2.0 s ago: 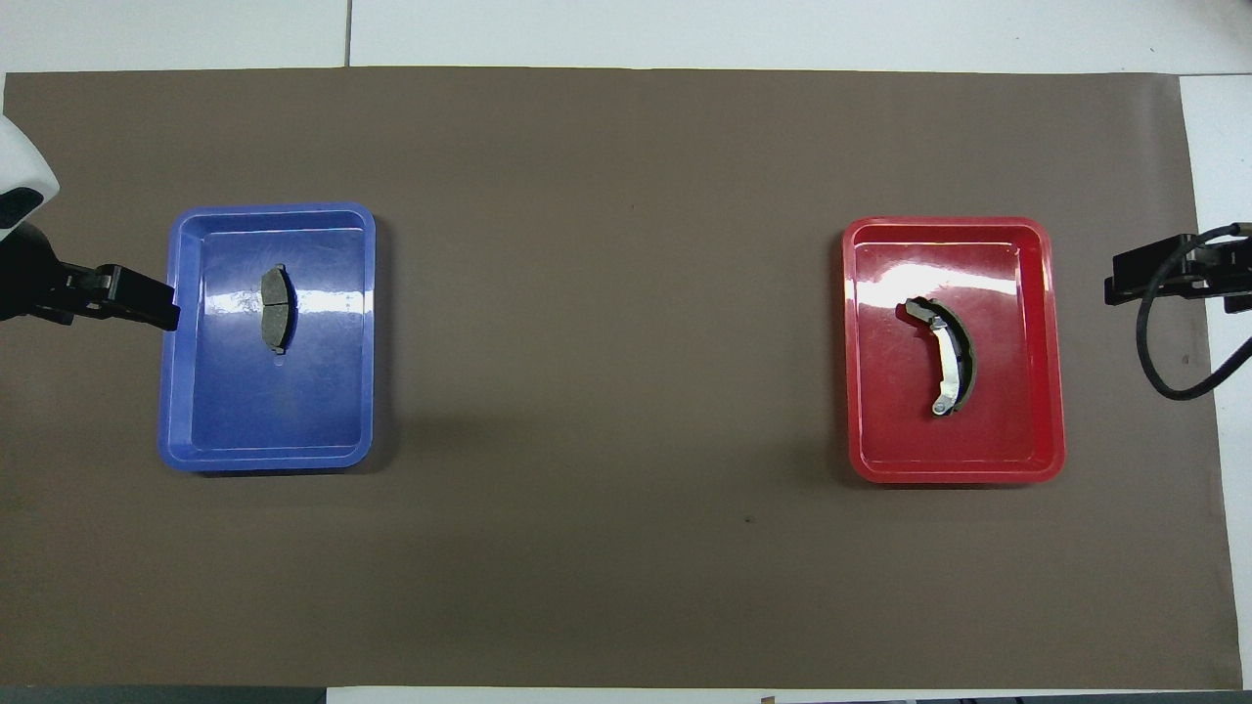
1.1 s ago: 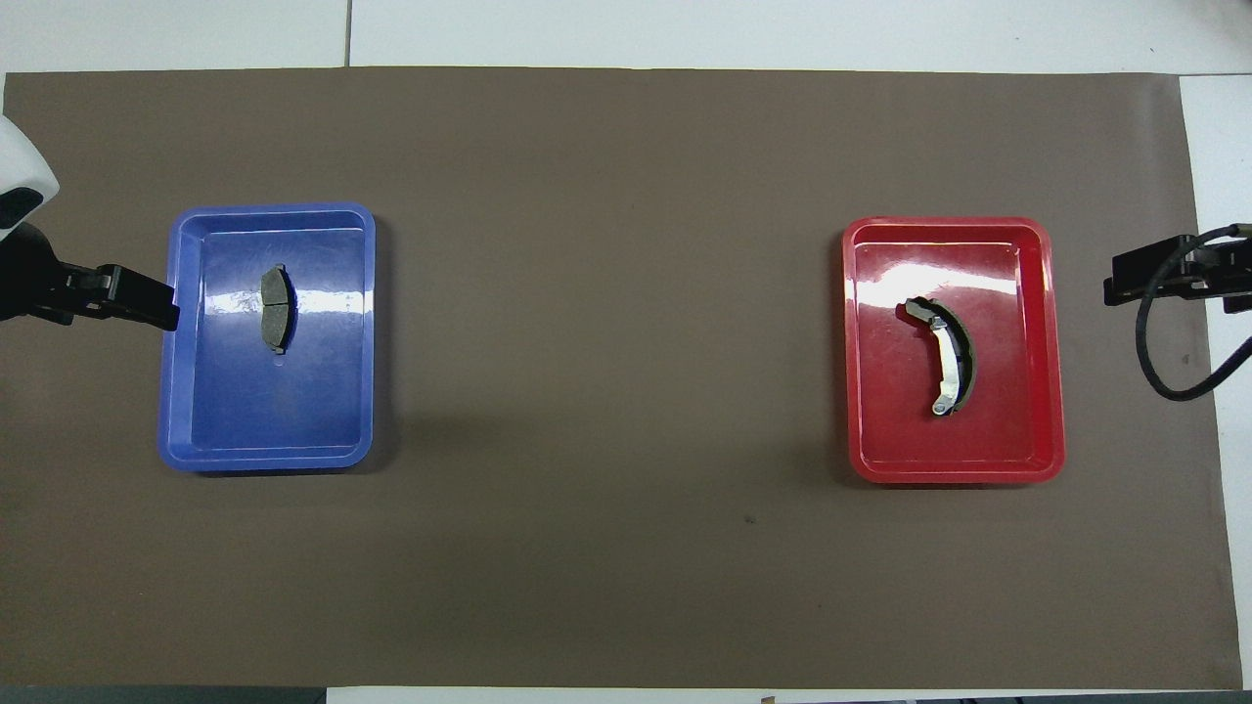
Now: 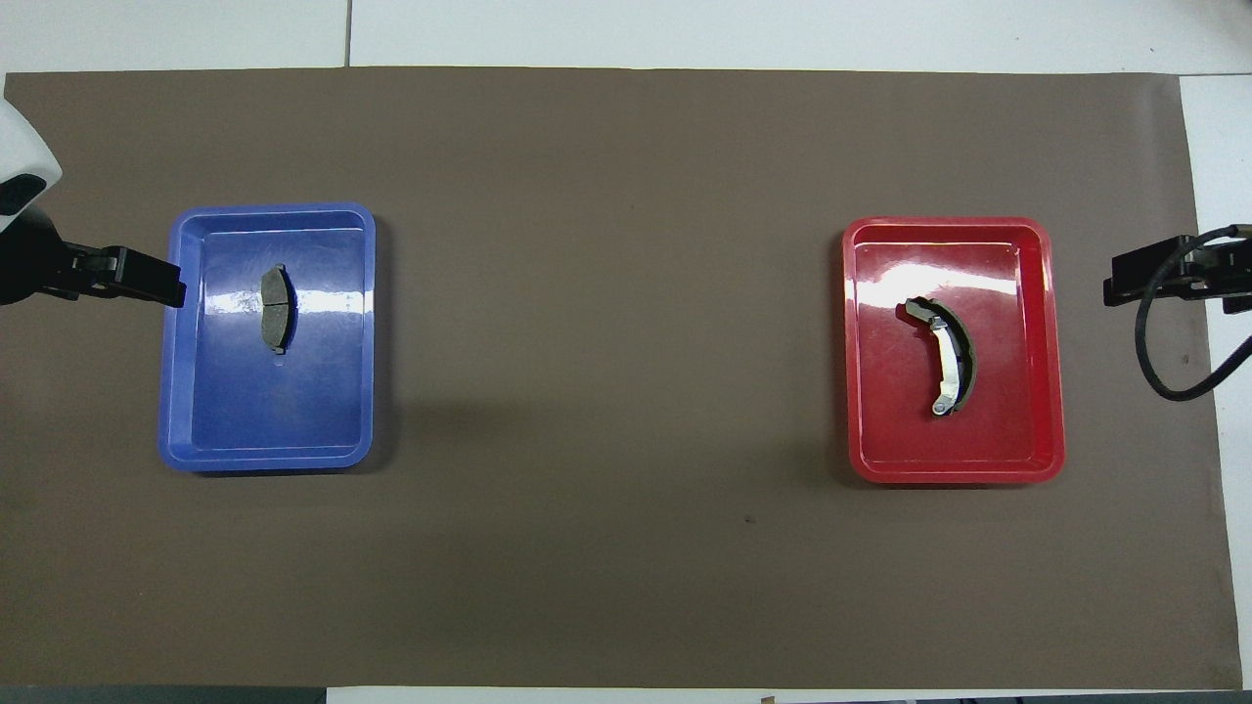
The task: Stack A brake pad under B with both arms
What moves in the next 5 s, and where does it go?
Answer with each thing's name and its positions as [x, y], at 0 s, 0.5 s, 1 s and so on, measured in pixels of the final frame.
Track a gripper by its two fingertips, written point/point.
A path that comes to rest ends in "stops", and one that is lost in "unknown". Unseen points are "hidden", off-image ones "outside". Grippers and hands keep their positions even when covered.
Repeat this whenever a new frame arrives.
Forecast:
small grey brake pad: [276, 309] [276, 309] [276, 309] [276, 309] [276, 309] [292, 307] [351, 292] [497, 316] [571, 333] stops
robot's left gripper: [165, 291]/[64, 286] [201, 294]/[109, 290] [260, 310]/[182, 309] [308, 304]/[241, 304] [299, 305]/[244, 304] [276, 310]/[248, 306] [327, 278]/[298, 274] [521, 310]/[492, 308] [584, 324]/[557, 325] [591, 324]/[535, 326] [463, 284]/[389, 290]
robot's right gripper: [1229, 298]/[1115, 291] [1229, 298]/[1115, 292] [1229, 298]/[1115, 292] [1229, 298]/[1115, 292] [1229, 298]/[1115, 292] [1230, 299]/[1116, 292] [1198, 289]/[1090, 282] [1067, 306]/[984, 308] [1001, 325]/[932, 331] [989, 340]/[924, 351] [977, 351]/[927, 361]

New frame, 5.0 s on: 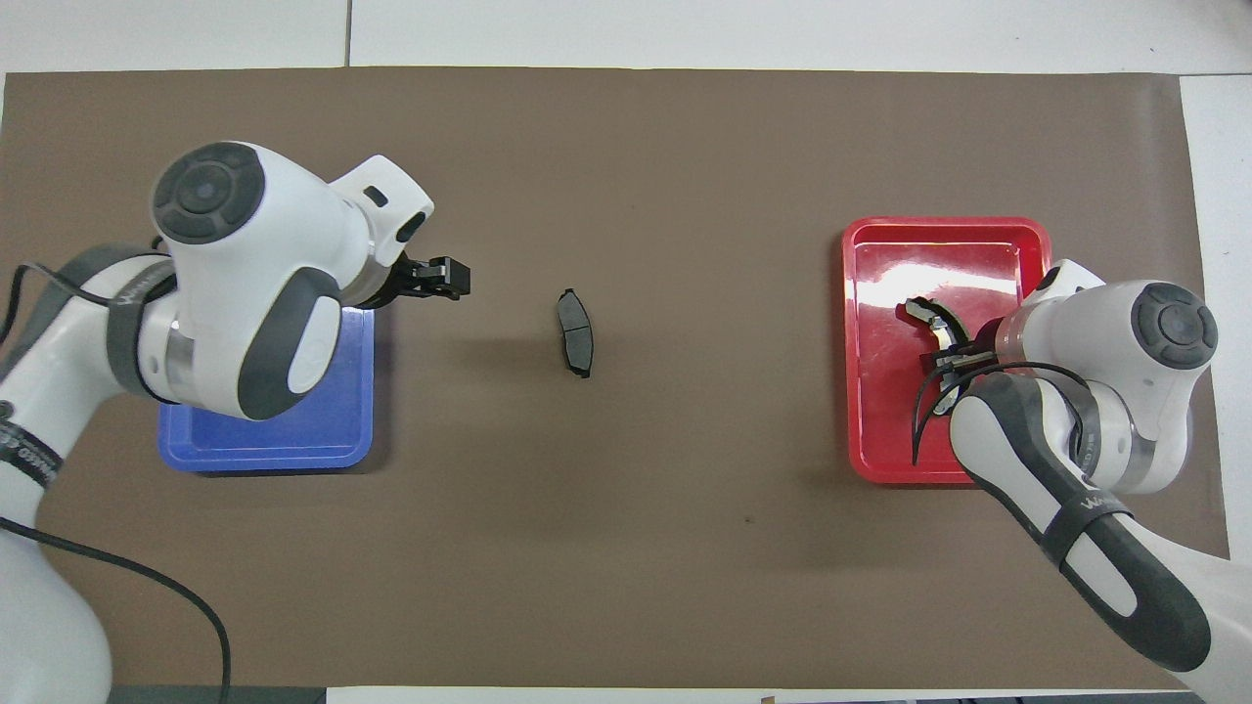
curved brake shoe: [945, 356] [937, 350] [860, 295] [693, 278] [626, 286] hidden hidden hidden hidden hidden hidden
robot's left gripper: [447, 283]/[373, 287] [270, 277]/[188, 274] [159, 282]/[63, 275] [144, 294]/[46, 286] [136, 295]/[36, 286] stops
robot's right gripper: [974, 352]/[929, 361] [971, 353]/[940, 359] [894, 290]/[861, 297] [711, 280]/[678, 283] [641, 299]/[608, 300] [610, 315]/[579, 316] [605, 320]/[574, 322] [602, 325]/[571, 328] [603, 325]/[572, 328] [603, 325]/[572, 329] [626, 328]/[562, 335]

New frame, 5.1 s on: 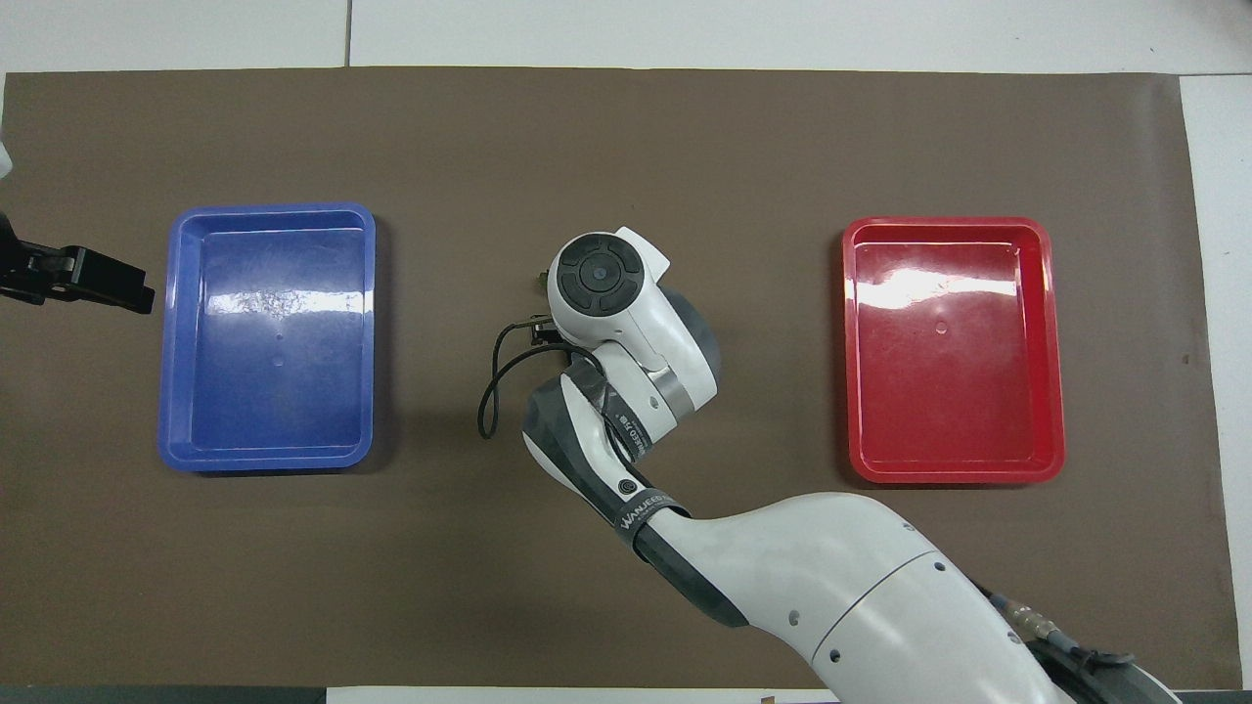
robot's right gripper: [627, 328]/[561, 335] [666, 291]/[594, 292] [894, 223]/[809, 201] [1142, 257]/[1037, 238] outside/[1158, 290] outside/[1141, 290] outside/[1141, 293] stops

